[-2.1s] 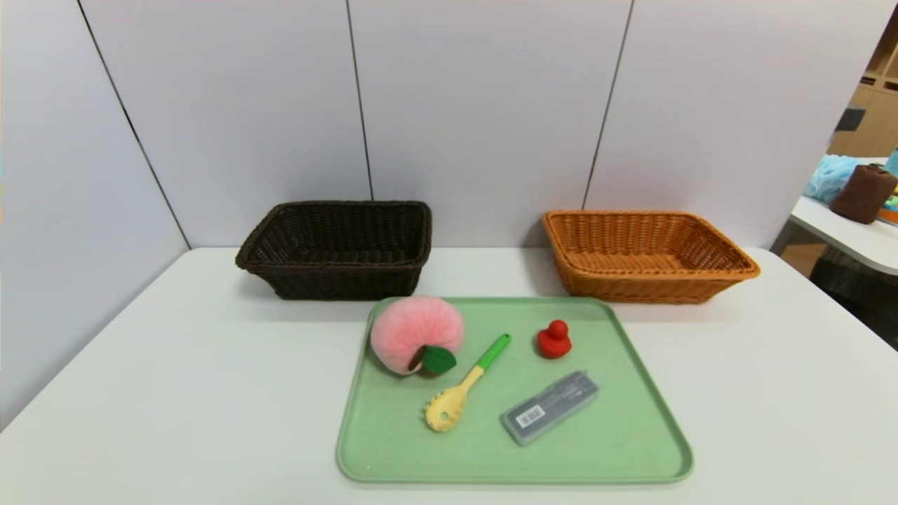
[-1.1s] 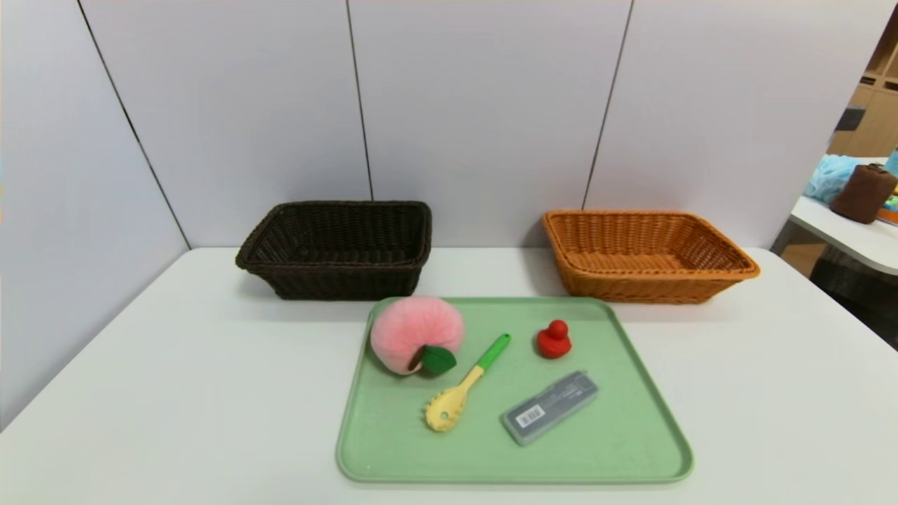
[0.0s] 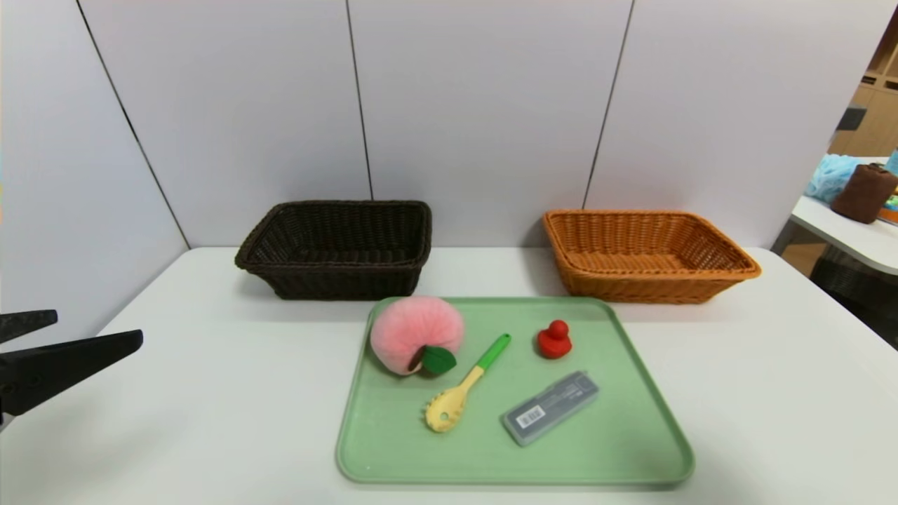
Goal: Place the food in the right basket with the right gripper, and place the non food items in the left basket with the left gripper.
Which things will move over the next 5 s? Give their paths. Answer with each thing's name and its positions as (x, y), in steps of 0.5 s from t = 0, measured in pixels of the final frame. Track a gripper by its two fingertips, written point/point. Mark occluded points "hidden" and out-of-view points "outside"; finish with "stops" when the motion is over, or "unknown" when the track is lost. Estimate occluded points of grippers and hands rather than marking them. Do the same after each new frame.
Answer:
robot's left gripper: (61, 321)/(142, 334) (101, 349)/(178, 362) (103, 366)/(180, 376) (100, 369)/(178, 378) (97, 375)/(175, 384) (97, 375)/(174, 385) (96, 375)/(173, 385) (94, 375)/(172, 386) (93, 376)/(171, 386) stops
robot's right gripper: (892, 339)/outside (758, 333)/(822, 316) (713, 292)/(789, 302) (655, 301)/(757, 336) (580, 303)/(672, 338) (545, 301)/(623, 330) (539, 313)/(613, 339) (535, 318)/(607, 342) (531, 326)/(600, 349) (531, 335)/(599, 356) (533, 338)/(600, 356)

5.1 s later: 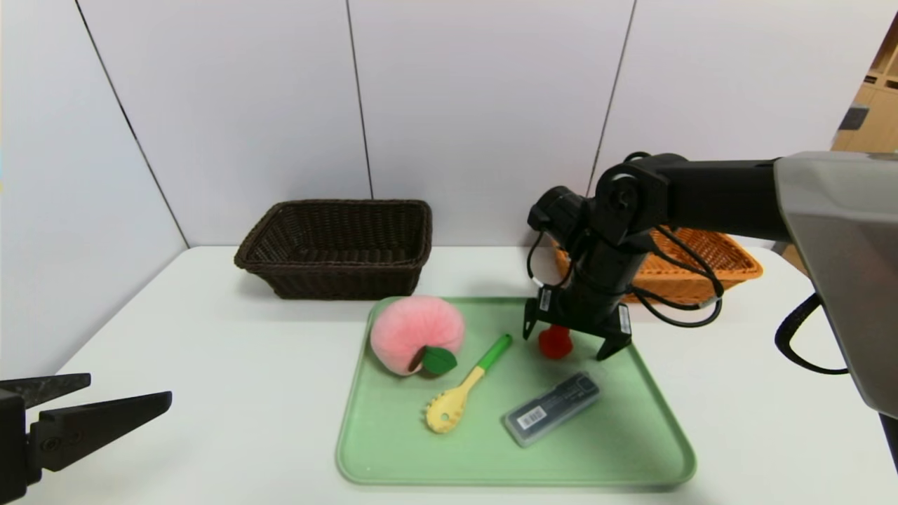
red toy duck: (554, 339) (559, 341) (565, 342) (568, 338) (570, 325) (570, 280) (539, 142) (492, 56) (418, 111) (406, 142) (393, 173)
robot's left gripper: (89, 381)/(167, 393) (87, 385)/(165, 398) (88, 389)/(166, 402) (87, 389)/(165, 402) (89, 389)/(166, 403) (91, 386)/(168, 400) (93, 380)/(169, 392) (85, 379)/(162, 392) (79, 388)/(156, 403) (81, 398)/(158, 414) (81, 399)/(158, 416)
robot's right gripper: (533, 339)/(600, 356) (533, 342)/(601, 357) (549, 347)/(584, 354) (554, 347)/(579, 352) (559, 334)/(584, 339) (557, 283)/(585, 286) (530, 136)/(558, 139) (465, 52)/(493, 54) (404, 118)/(428, 115) (383, 166)/(404, 161) (377, 181)/(396, 174)

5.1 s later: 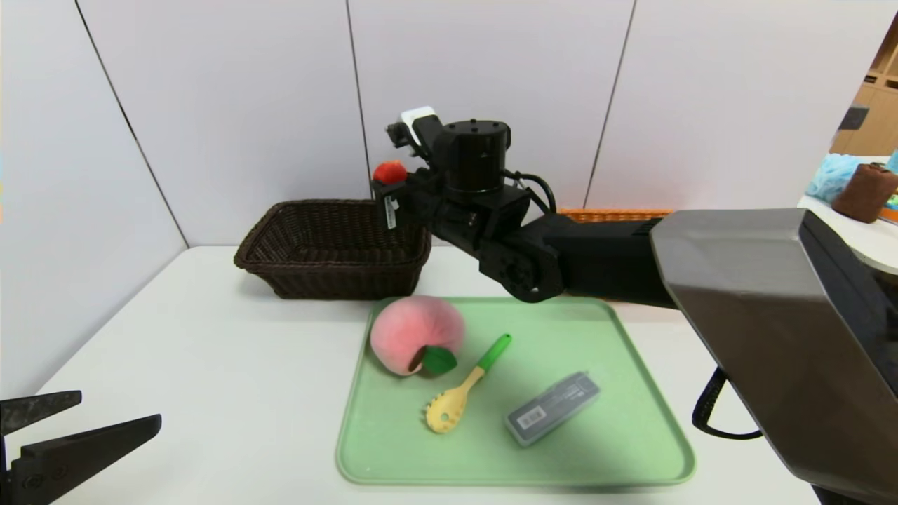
red toy duck: (391, 177) (387, 197) (386, 209) (393, 230) (403, 257) stops
robot's left gripper: (82, 399)/(158, 416) (82, 398)/(159, 418) (84, 399)/(160, 418) (87, 393)/(163, 411) (88, 393)/(163, 412) (85, 392)/(161, 412) (81, 392)/(156, 412) (73, 400)/(148, 424) (78, 407)/(149, 437) stops
robot's right gripper: (378, 183)/(396, 177) (378, 206)/(395, 199) (377, 217)/(394, 210) (370, 221)/(405, 205) (367, 204)/(416, 184) (397, 178)/(464, 167) (512, 202)/(596, 197) (595, 290)/(687, 283) (641, 364)/(737, 353) (627, 367)/(728, 373) (608, 378)/(715, 405)

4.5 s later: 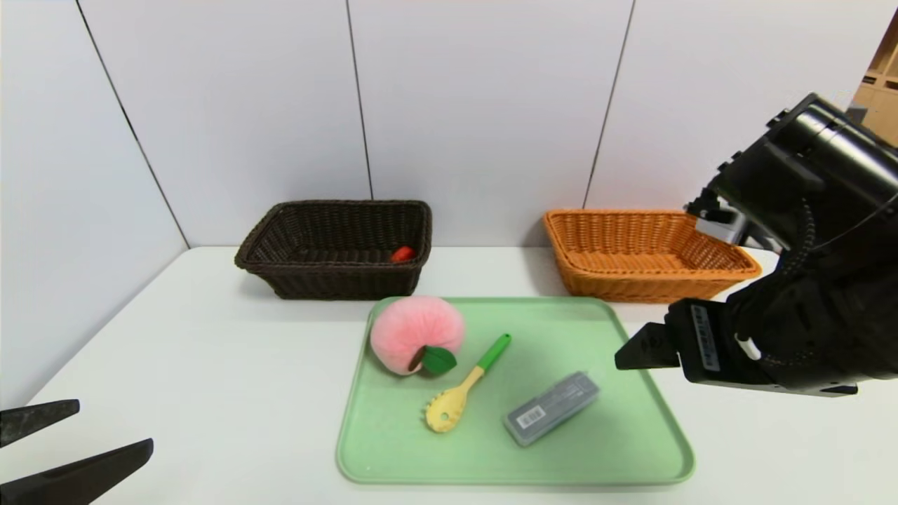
robot's left gripper: (79, 408)/(150, 440) (77, 409)/(147, 441) (69, 412)/(139, 446) (65, 413)/(135, 447) (64, 412)/(134, 446) (58, 412)/(128, 446) (59, 412)/(129, 447) (62, 417)/(132, 453) (62, 419)/(133, 455) (67, 422)/(137, 457) (73, 412)/(144, 445)
robot's right gripper: (626, 367)/(727, 375) (608, 381)/(716, 408) (611, 388)/(714, 387) (661, 405)/(725, 341) (727, 421)/(722, 306) (744, 402)/(703, 277) (734, 394)/(672, 270) (727, 437)/(639, 325) (692, 435)/(612, 341) (638, 427)/(574, 348) (606, 430)/(551, 360)

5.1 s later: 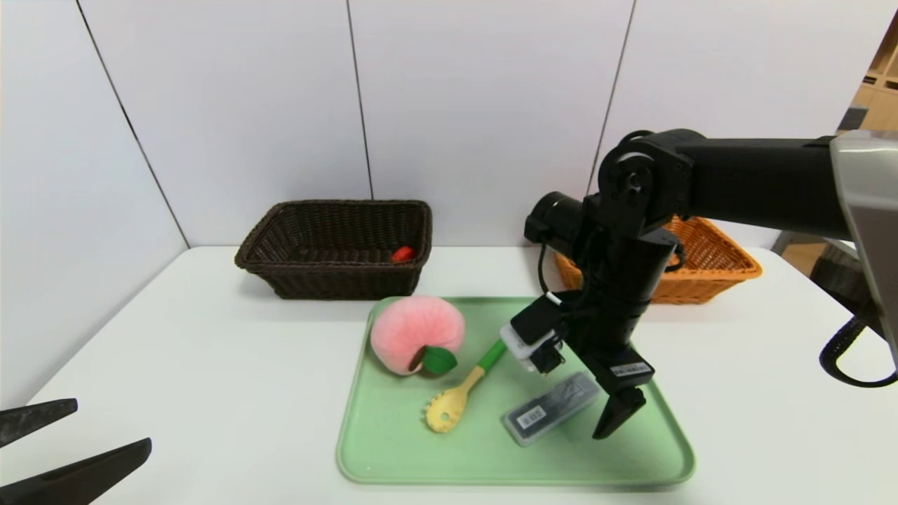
gray plastic case: (550, 408) (550, 408) (549, 405) (548, 402) (548, 396) (552, 371) (557, 345) (538, 275) (548, 245) (530, 209) (465, 165)
robot's left gripper: (77, 408)/(148, 440) (88, 402)/(158, 434) (88, 401)/(159, 433) (88, 402)/(159, 434) (86, 399)/(157, 433) (84, 394)/(155, 427) (86, 385)/(156, 418) (83, 382)/(153, 418) (72, 371)/(142, 407) (63, 365)/(132, 402) (58, 370)/(127, 408)
robot's right gripper: (601, 431)/(547, 362) (593, 435)/(543, 369) (591, 438)/(541, 375) (576, 424)/(543, 381) (567, 400)/(554, 383) (570, 393)/(557, 375) (576, 353)/(562, 332) (549, 282)/(541, 258) (564, 256)/(560, 230) (558, 237)/(561, 215) (466, 171)/(480, 157)

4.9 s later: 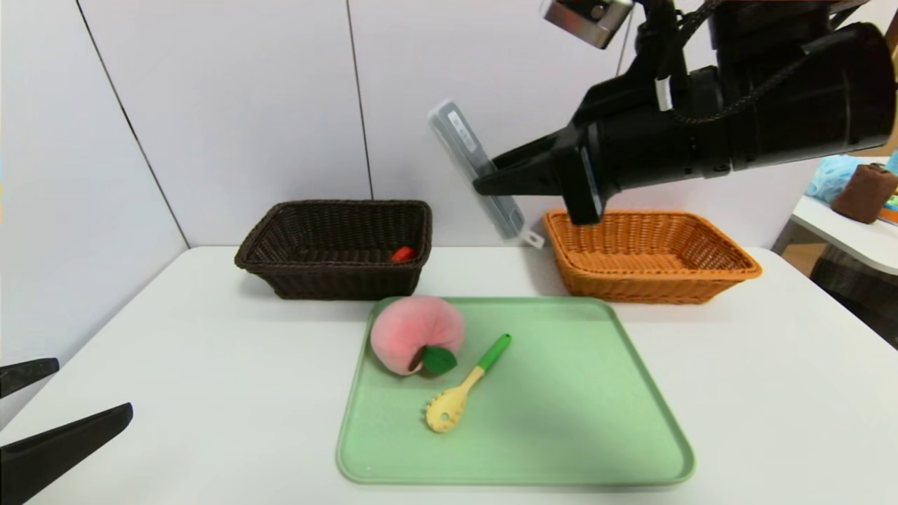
gray plastic case: (478, 170) (428, 150) (387, 130) (375, 163) (380, 166) (382, 189) (376, 250) (343, 265) stops
robot's left gripper: (59, 368)/(128, 405) (53, 375)/(122, 415) (42, 373)/(112, 415) (45, 374)/(116, 418) (50, 371)/(122, 415) (56, 374)/(128, 417) (62, 382)/(135, 424) (63, 379)/(136, 421) (66, 382)/(139, 423) (65, 383)/(137, 425) (51, 390)/(122, 437)
robot's right gripper: (488, 185)/(499, 170) (428, 161)/(442, 149) (389, 143)/(403, 132) (379, 174)/(392, 163) (383, 175)/(395, 165) (383, 197)/(394, 187) (378, 216)/(398, 198) (371, 217)/(405, 186) (386, 195)/(431, 159) (458, 249)/(508, 201) (563, 307)/(621, 250)

